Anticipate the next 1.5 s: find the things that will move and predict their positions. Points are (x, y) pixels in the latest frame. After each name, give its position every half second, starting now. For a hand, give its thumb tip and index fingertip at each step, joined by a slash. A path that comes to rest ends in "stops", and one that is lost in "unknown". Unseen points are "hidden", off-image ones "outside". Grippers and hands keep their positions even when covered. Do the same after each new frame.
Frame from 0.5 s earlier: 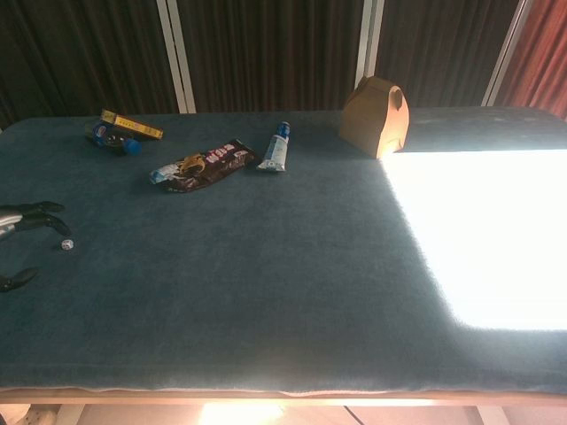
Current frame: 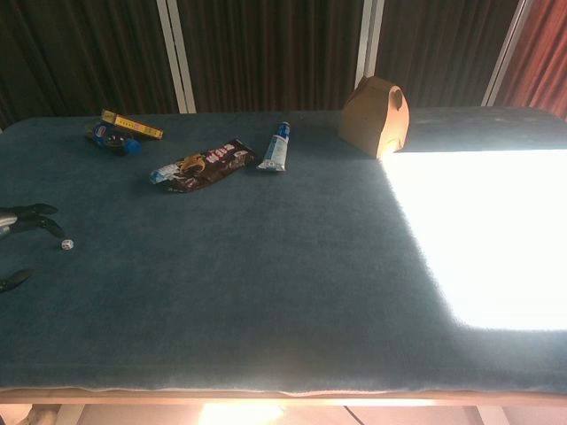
robot hand: (33, 271)/(64, 236) (34, 274)/(68, 241) (31, 284)/(66, 247) (6, 268)/(45, 225)

